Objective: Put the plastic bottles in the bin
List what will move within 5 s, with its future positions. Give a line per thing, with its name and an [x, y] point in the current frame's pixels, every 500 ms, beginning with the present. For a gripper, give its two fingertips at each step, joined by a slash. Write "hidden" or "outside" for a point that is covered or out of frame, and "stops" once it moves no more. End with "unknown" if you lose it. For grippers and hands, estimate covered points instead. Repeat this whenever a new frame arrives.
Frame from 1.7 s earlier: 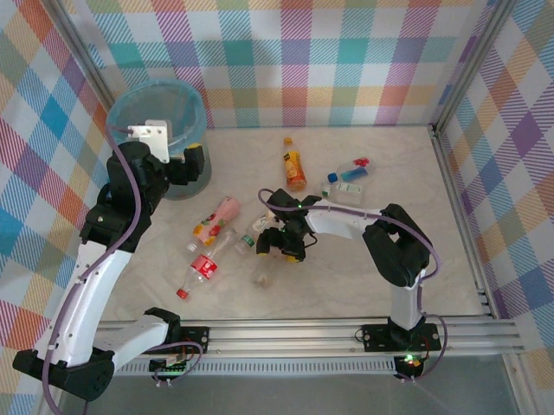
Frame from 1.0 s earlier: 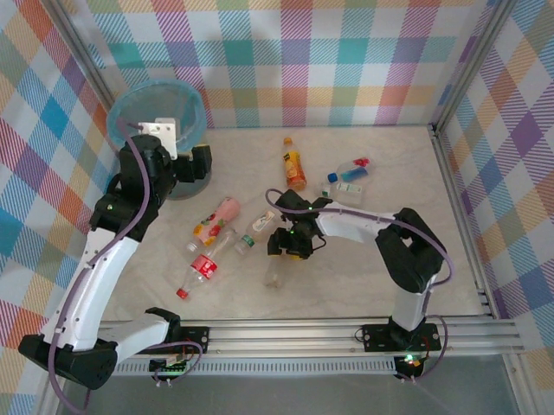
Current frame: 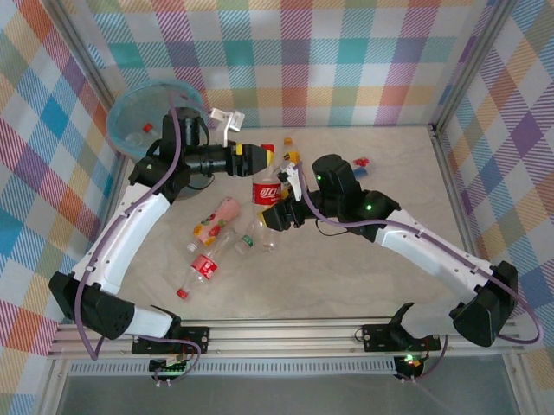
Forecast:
large clear cola bottle with red label: [267, 200] [262, 184] [203, 128] [150, 101] [147, 110] [152, 117] [151, 119] [151, 123] [154, 133] [155, 147] [153, 152]
robot's left gripper: [260, 154]/[273, 157] [269, 152]/[274, 153] [187, 72]/[198, 71] [90, 50]/[101, 45] [113, 62]/[123, 59] [125, 76]/[134, 74] [124, 74]/[134, 73] [125, 84]/[135, 83] [128, 96]/[137, 95] [133, 112]/[142, 112] [116, 85]/[133, 82]
robot's right gripper: [259, 215]/[269, 204] [258, 214]/[271, 201] [252, 179]/[276, 157] [235, 177]/[255, 158] [228, 177]/[246, 159] [231, 187]/[249, 170] [232, 188]/[250, 172] [233, 193]/[250, 176] stops

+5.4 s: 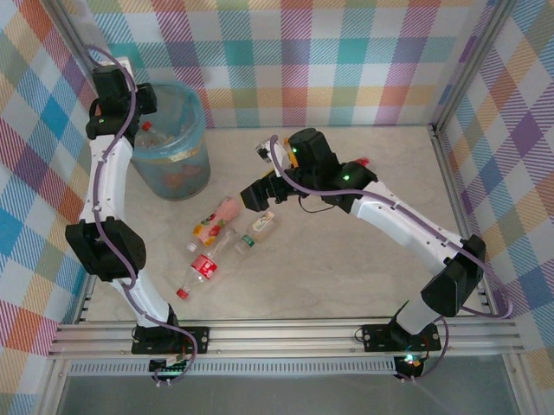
clear cola bottle with red label: [208, 263] [208, 263] [208, 263] [208, 263] [208, 258] [208, 250] [230, 223] [259, 184] [256, 175] [239, 147] [177, 104]
robot's left gripper: [133, 93]/[147, 90] [218, 117]/[237, 120] [167, 164]/[191, 162] [142, 186]/[165, 179] [143, 189]/[166, 182] [141, 186]/[165, 180] [142, 130]/[167, 129] [213, 135]/[234, 137] [224, 140]/[237, 138] [216, 125]/[222, 123] [111, 49]/[120, 45]
robot's right gripper: [242, 195]/[264, 179] [272, 206]/[293, 189] [232, 274]/[235, 244] [224, 272]/[214, 245] [222, 275]/[208, 253] [221, 272]/[212, 258] [243, 220]/[243, 200] [258, 199]/[263, 185] [254, 188]/[260, 175] [251, 188]/[265, 165] [244, 162]/[261, 139]

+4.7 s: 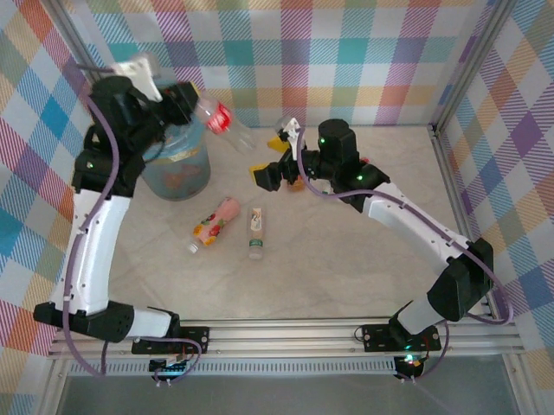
large clear cola bottle with red label: [153, 152] [153, 152] [153, 152] [151, 158] [149, 165] stops
clear cola bottle with red label: [222, 121] [147, 93] [157, 111] [164, 127] [166, 138] [167, 143] stops
orange juice bottle: [293, 166] [293, 166] [293, 166] [293, 166] [293, 166] [293, 166] [293, 166] [293, 166] [293, 166] [293, 165] [292, 146]
robot's left gripper: [182, 87]/[190, 85] [108, 57]/[117, 53] [128, 77]/[137, 75] [140, 97]/[148, 95] [149, 115]/[157, 113] [132, 101]/[155, 96] [158, 80]/[185, 78] [246, 140]/[270, 144] [233, 162]/[257, 161] [225, 162]/[254, 161] [223, 139]/[253, 133]
robot's right gripper: [250, 170]/[267, 146] [242, 165]/[258, 144] [243, 169]/[258, 148] [241, 175]/[256, 156] [240, 178]/[256, 161] [244, 168]/[263, 152] [310, 134]/[336, 131] [305, 163]/[327, 164] [284, 168]/[305, 168] [287, 176]/[300, 176] [288, 162]/[299, 162]

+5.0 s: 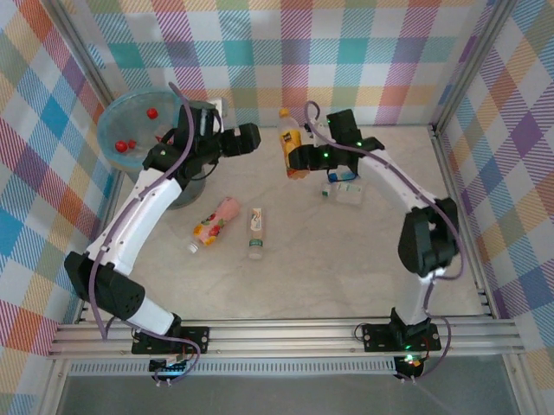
orange juice bottle: [292, 146] [273, 161] [266, 165] [263, 164] [239, 139] [126, 92] [134, 116] [137, 122] [142, 122] [146, 124] [151, 131]
robot's left gripper: [223, 139]/[253, 133] [250, 133]/[268, 124] [250, 133]/[259, 128] [248, 131]/[254, 128] [214, 102]/[221, 98] [87, 59]/[96, 55] [107, 90]/[115, 87] [113, 98]/[121, 96] [118, 99]/[126, 98] [122, 101]/[130, 100] [128, 109]/[136, 107]
robot's right gripper: [288, 162]/[299, 162] [275, 180]/[281, 178] [268, 184]/[274, 181] [266, 186]/[274, 181] [257, 164]/[269, 158] [256, 160]/[268, 155] [257, 161]/[268, 156] [256, 165]/[268, 161] [257, 170]/[269, 166] stops

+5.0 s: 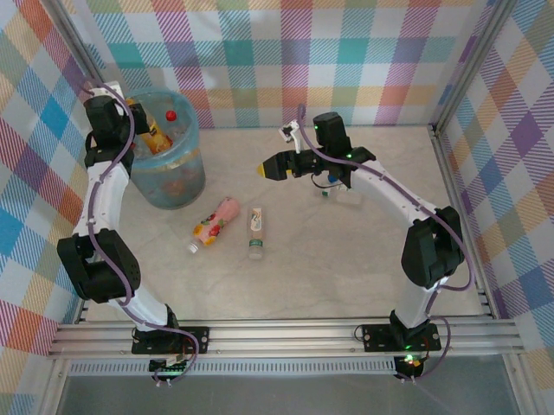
clear cola bottle with red label: [171, 147] [171, 146] [166, 144] [162, 144] [160, 144] stops
clear square bottle with green neck band: [344, 193] [344, 193] [344, 193] [344, 193] [344, 193] [344, 193] [342, 192] [340, 192] [338, 191] [314, 168] [291, 159]
translucent blue bin: [152, 147] [152, 147] [148, 145] [145, 145] [143, 145] stops
robot's left gripper: [129, 109]/[136, 108] [139, 111]/[146, 110] [143, 111]/[151, 110] [151, 117]/[158, 116] [128, 100]/[151, 94] [169, 99]/[190, 96] [258, 142]/[277, 151] [265, 159]/[284, 168] [265, 159]/[284, 168] [257, 150]/[281, 155] [252, 134]/[270, 126]
robot's right gripper: [258, 172]/[270, 168] [260, 176]/[272, 173] [261, 178]/[273, 175] [261, 179]/[274, 175] [262, 178]/[274, 175] [297, 153]/[317, 154] [324, 190]/[344, 176] [335, 208]/[353, 191] [338, 208]/[350, 198] [316, 184]/[327, 176] [290, 175]/[296, 164]

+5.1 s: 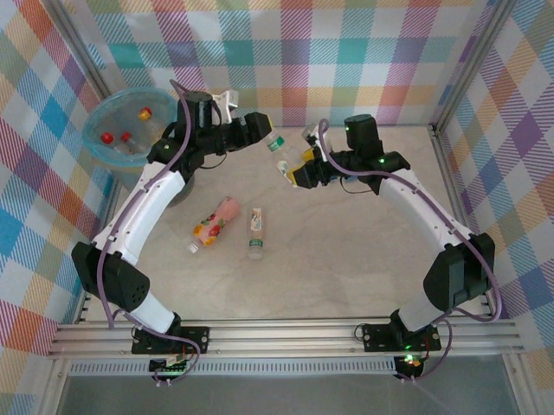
orange juice bottle: [158, 135] [155, 137] [147, 147] [144, 153] stops
clear square bottle with green neck band: [287, 158] [266, 152] [195, 124] [140, 110] [145, 116] [152, 128] [153, 131] [154, 127] [154, 122] [156, 130] [151, 130]
robot's left gripper: [256, 133]/[272, 125] [269, 136]/[275, 133] [204, 105]/[213, 101] [106, 86]/[118, 80] [122, 91]/[133, 86] [141, 106]/[151, 103] [147, 110]/[157, 107] [145, 107]/[155, 103] [136, 104]/[153, 95] [143, 115]/[158, 108] [136, 119]/[152, 110]
robot's right gripper: [289, 174]/[295, 164] [286, 176]/[292, 165] [276, 167]/[292, 150] [242, 170]/[256, 154] [244, 177]/[259, 162] [245, 179]/[260, 164] [245, 179]/[260, 166] [245, 178]/[260, 165] [245, 178]/[260, 167] [245, 180]/[261, 169] [248, 174]/[268, 163]

